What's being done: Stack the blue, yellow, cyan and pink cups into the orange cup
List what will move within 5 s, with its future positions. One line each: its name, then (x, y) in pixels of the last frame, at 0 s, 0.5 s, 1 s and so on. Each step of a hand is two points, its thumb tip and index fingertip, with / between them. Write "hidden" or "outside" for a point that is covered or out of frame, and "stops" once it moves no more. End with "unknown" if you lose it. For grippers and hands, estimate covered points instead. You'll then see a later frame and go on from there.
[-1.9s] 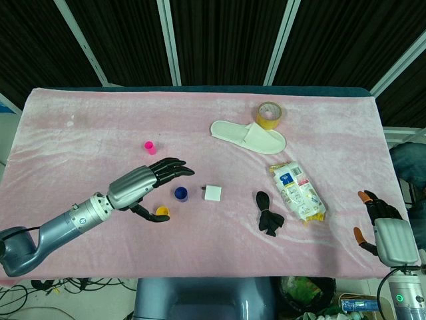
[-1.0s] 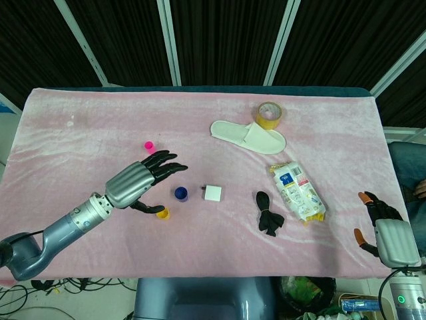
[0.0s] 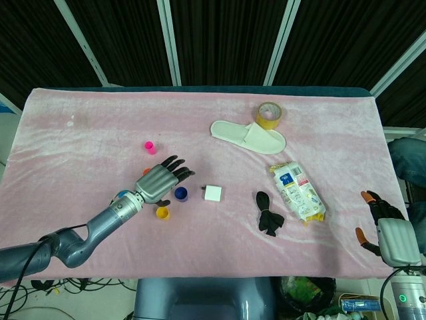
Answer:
dark blue cup: (181, 194) (181, 194) (180, 193) (178, 186) (158, 174) (145, 169) (148, 173) stops
left robot hand: (170, 202)/(195, 173) (173, 203)/(194, 180) (177, 200)/(191, 185) (175, 193)/(184, 180) (156, 181)/(163, 169) (144, 176)/(149, 163) (146, 179)/(153, 167) (141, 191)/(158, 163) (134, 209)/(153, 181) (145, 224)/(167, 198) (156, 221)/(174, 203)

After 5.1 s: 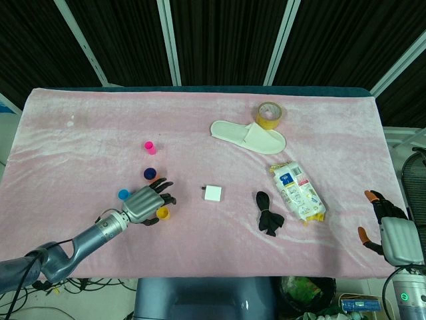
yellow cup: (163, 213) (166, 213) (156, 185) (146, 167) (147, 170) (148, 173) stops
left robot hand: (158, 219)/(175, 203) (162, 217)/(172, 209) (154, 191)/(162, 179) (143, 174)/(149, 161) (145, 176)/(151, 164) (143, 181)/(150, 166) (124, 193)/(139, 164) (105, 208)/(117, 180) (116, 203)/(125, 185) (125, 200)/(131, 190) (123, 195)/(128, 184)

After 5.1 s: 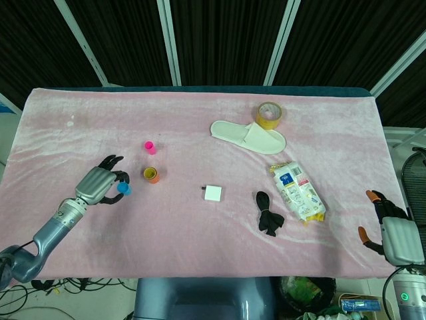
cyan cup: (124, 189) (136, 169) (146, 170) (146, 171) (148, 173) stops
left robot hand: (123, 194)/(127, 183) (135, 175)/(140, 164) (144, 176)/(148, 165) (145, 176)/(150, 164) (144, 175)/(152, 156) (143, 165)/(153, 141) (145, 155)/(154, 132) (147, 154)/(155, 134) (148, 155)/(154, 140) stops

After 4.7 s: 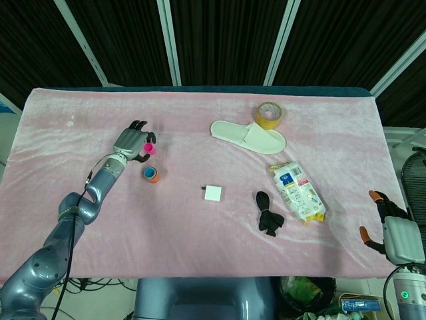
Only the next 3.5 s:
pink cup: (150, 149) (150, 148) (149, 144) (143, 154) (142, 168) (149, 170) stops
left robot hand: (149, 155)/(154, 143) (150, 153)/(154, 143) (150, 149)/(152, 140) (143, 159)/(146, 150) (140, 173)/(145, 164) (148, 175)/(152, 166) (146, 178)/(155, 165) (138, 180)/(153, 151)

